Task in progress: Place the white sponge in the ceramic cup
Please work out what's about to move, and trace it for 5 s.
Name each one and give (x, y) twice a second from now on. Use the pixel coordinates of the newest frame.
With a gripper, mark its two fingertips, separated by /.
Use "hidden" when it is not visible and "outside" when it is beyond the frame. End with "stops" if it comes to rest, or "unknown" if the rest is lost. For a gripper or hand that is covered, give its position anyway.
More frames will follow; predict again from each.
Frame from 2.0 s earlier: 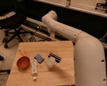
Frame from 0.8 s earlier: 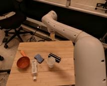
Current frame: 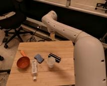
blue sponge: (39, 59) (39, 59) (39, 59) (39, 59) (39, 59) (39, 59) (39, 59) (39, 59) (39, 58) (40, 58) (40, 56)
robot's right gripper: (52, 30)/(53, 40) (44, 35)/(45, 45) (38, 48)/(40, 59) (38, 54)/(40, 64) (40, 55)/(40, 66) (41, 55)/(39, 65) (43, 54)/(40, 63) (40, 56)/(37, 65) (40, 56)/(37, 65) (41, 57)/(39, 64) (41, 57)/(40, 60)

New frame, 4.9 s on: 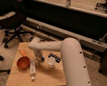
blue sponge: (39, 58) (40, 50) (46, 48) (49, 50) (49, 54) (49, 56) (49, 57) (49, 57) (49, 58) stops
robot's right gripper: (41, 58)/(40, 61) (40, 50)/(40, 53) (46, 48)/(45, 50) (48, 51)/(48, 53) (48, 55)/(48, 58) (47, 56)/(48, 59) (47, 58)/(47, 61) (46, 57)/(48, 63) stops

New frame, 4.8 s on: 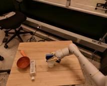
blue sponge: (50, 58) (50, 58) (50, 58) (50, 58) (50, 58) (50, 58) (49, 58) (48, 58) (48, 57) (48, 58) (48, 59)
robot's right gripper: (46, 57)/(48, 63) (46, 57)/(48, 63) (46, 57)/(48, 63) (46, 57)/(48, 63) (46, 57)/(48, 63) (46, 57)/(48, 63) (46, 57)/(48, 63) (45, 57)/(46, 62) (45, 56)/(46, 61) (47, 57)/(48, 62) (47, 55)/(49, 63)

